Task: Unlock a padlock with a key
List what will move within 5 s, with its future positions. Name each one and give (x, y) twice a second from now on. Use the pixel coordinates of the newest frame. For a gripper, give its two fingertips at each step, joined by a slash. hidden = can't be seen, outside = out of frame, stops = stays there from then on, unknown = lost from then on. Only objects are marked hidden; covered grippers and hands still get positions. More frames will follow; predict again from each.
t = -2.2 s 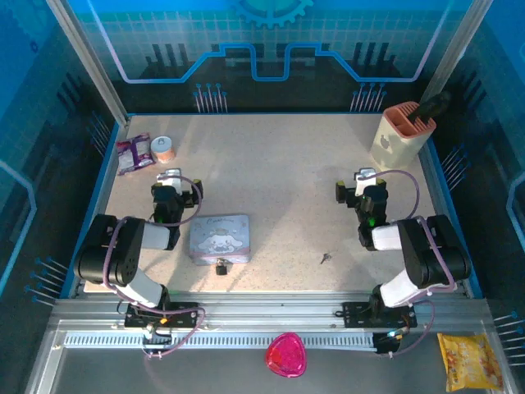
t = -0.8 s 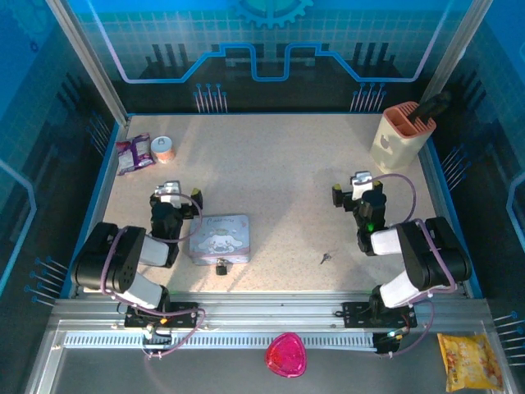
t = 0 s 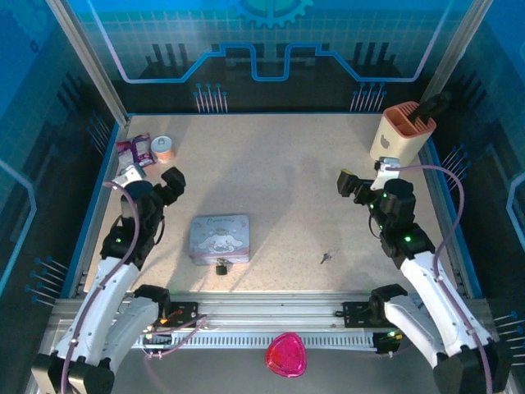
small metal key: (326, 258) (326, 258) (326, 258) (326, 258) hidden hidden hidden hidden hidden (280, 219) (278, 217)
robot's left gripper: (144, 189)/(169, 172) (193, 203)/(219, 198) (212, 218)/(239, 225) (209, 222)/(236, 230) (210, 220)/(237, 228) (209, 220)/(236, 228) (210, 220)/(237, 227) (226, 217)/(250, 224) (257, 213)/(271, 217) (269, 216)/(277, 216) (272, 215)/(273, 215)
robot's right gripper: (348, 171)/(378, 176) (337, 208)/(364, 215) (325, 240)/(347, 244) (327, 252)/(339, 255) (327, 254)/(334, 255) (325, 255)/(329, 255) (325, 250)/(326, 250) (315, 234)/(316, 234) (297, 220)/(297, 220) (286, 217)/(287, 217) (285, 217)/(286, 217)

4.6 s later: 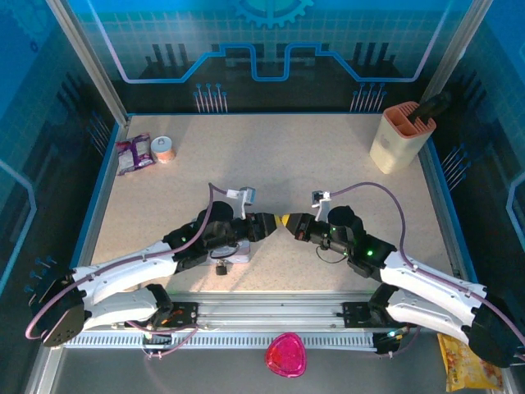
small metal key: (279, 219) (278, 217) (269, 205) (267, 209) (264, 213) (262, 216) (262, 216) (273, 209) (277, 212) (275, 217) (274, 216)
robot's left gripper: (270, 216)/(277, 216) (271, 214)/(272, 214) (261, 202)/(261, 202) (259, 207)/(259, 207) (258, 207)/(258, 207) (257, 210)/(257, 210) (257, 211)/(257, 211) (243, 203)/(252, 199) (257, 202)/(267, 211) (270, 207)/(276, 214) (273, 209)/(275, 211)
robot's right gripper: (286, 217)/(286, 217) (285, 216)/(286, 217) (273, 235)/(288, 218) (264, 225)/(275, 212) (267, 218)/(274, 210) (266, 214)/(272, 209) (268, 211)/(269, 209) (278, 206)/(278, 205) (282, 214)/(282, 213) (277, 219)/(277, 219) (276, 220)/(277, 219)

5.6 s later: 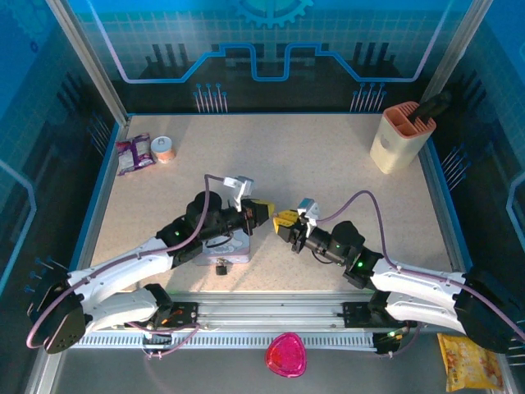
small metal key: (274, 214) (274, 212) (275, 210) (275, 208) (276, 206) (276, 205) (276, 204) (280, 204) (297, 211) (302, 223) (301, 223)
robot's left gripper: (270, 202)/(270, 202) (258, 195)/(258, 195) (263, 195)/(263, 195) (271, 197)/(271, 197) (272, 195)/(272, 195) (271, 195)/(272, 195) (272, 195)/(272, 195) (265, 197)/(274, 199) (198, 211)/(219, 207) (201, 255)/(222, 254) (215, 254)/(234, 255)
robot's right gripper: (276, 217)/(279, 214) (278, 218)/(284, 212) (279, 206)/(284, 202) (276, 210)/(278, 208) (278, 207)/(280, 205) (279, 206)/(280, 205) (280, 206)/(280, 206) (284, 205)/(284, 205) (304, 215)/(305, 215) (307, 225)/(308, 225) (307, 225)/(307, 225)

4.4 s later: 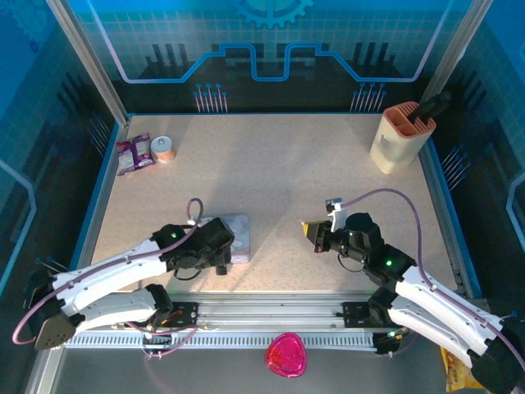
pastel cartoon tin box: (220, 239) (221, 234) (235, 214) (243, 202) (243, 201) (243, 200) (243, 198) (240, 198) (240, 199) (245, 203) (254, 202)
small metal key: (302, 222) (301, 223) (303, 222) (304, 223) (303, 223) (301, 223) (300, 223) (299, 224) (296, 230) (288, 239) (283, 238)
robot's left gripper: (200, 251)/(221, 250) (212, 256)/(232, 257) (240, 238)/(255, 241) (245, 232)/(263, 232) (245, 232)/(258, 227) (247, 229)/(258, 225) (250, 221)/(260, 217) (249, 220)/(254, 217) (244, 221)/(247, 220) (254, 225)/(257, 224) (264, 220)/(266, 219)
robot's right gripper: (307, 224)/(307, 224) (307, 226)/(308, 225) (308, 225)/(309, 225) (310, 226)/(310, 226) (307, 226)/(308, 226) (306, 226)/(306, 226) (306, 226)/(306, 226) (305, 227)/(306, 227) (303, 231)/(303, 231) (292, 242)/(292, 243) (283, 242)/(283, 242)

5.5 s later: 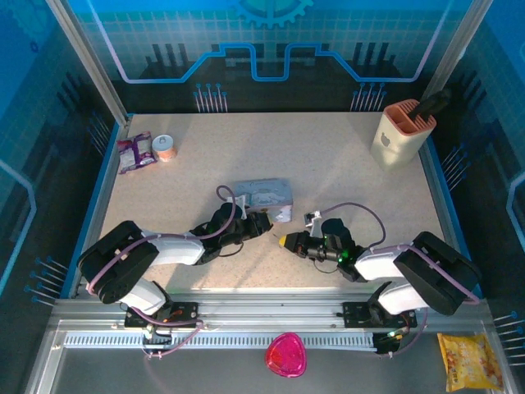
pastel cartoon tin box: (262, 201) (264, 201) (265, 201) (267, 201) stops
small metal key: (277, 238) (278, 236) (280, 234) (280, 232) (280, 231) (280, 230) (280, 230) (281, 230) (281, 228) (279, 229) (283, 235)
robot's left gripper: (267, 217)/(269, 217) (268, 216)/(270, 215) (269, 217)/(270, 216) (271, 217)/(273, 216) (272, 217)/(274, 217) (272, 215)/(274, 214) (273, 215)/(274, 214) (272, 216)/(275, 215) (276, 221)/(279, 220) (272, 219)/(277, 217) (253, 227)/(261, 224)
robot's right gripper: (282, 240)/(282, 240) (283, 238)/(284, 238) (283, 235)/(283, 236) (283, 234)/(283, 235) (283, 234)/(283, 234) (283, 231)/(283, 232) (283, 231)/(283, 232) (283, 232)/(284, 232) (283, 229)/(283, 230) (283, 228)/(283, 229) (287, 237)/(287, 238)

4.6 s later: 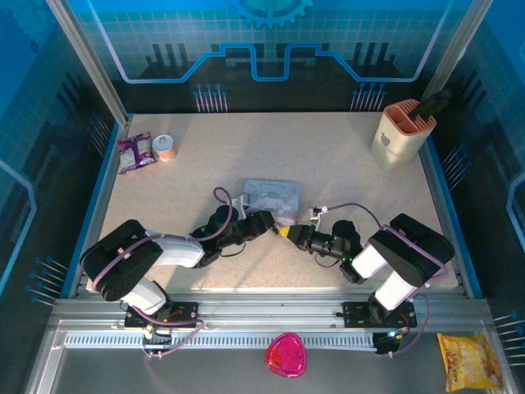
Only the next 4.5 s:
robot's left gripper: (270, 218)/(275, 215) (253, 228)/(262, 225) (260, 225)/(271, 225) (265, 225)/(270, 225) (270, 225)/(272, 224) (272, 220)/(274, 219) (271, 217)/(273, 216) stops
robot's right gripper: (283, 230)/(283, 230) (287, 238)/(287, 238) (288, 236)/(288, 236) (291, 229)/(292, 229) (293, 238)/(293, 238) (288, 238)/(288, 239) (286, 239)/(287, 239) (286, 237)/(286, 237) (287, 234)/(287, 234) (287, 232)/(287, 233)

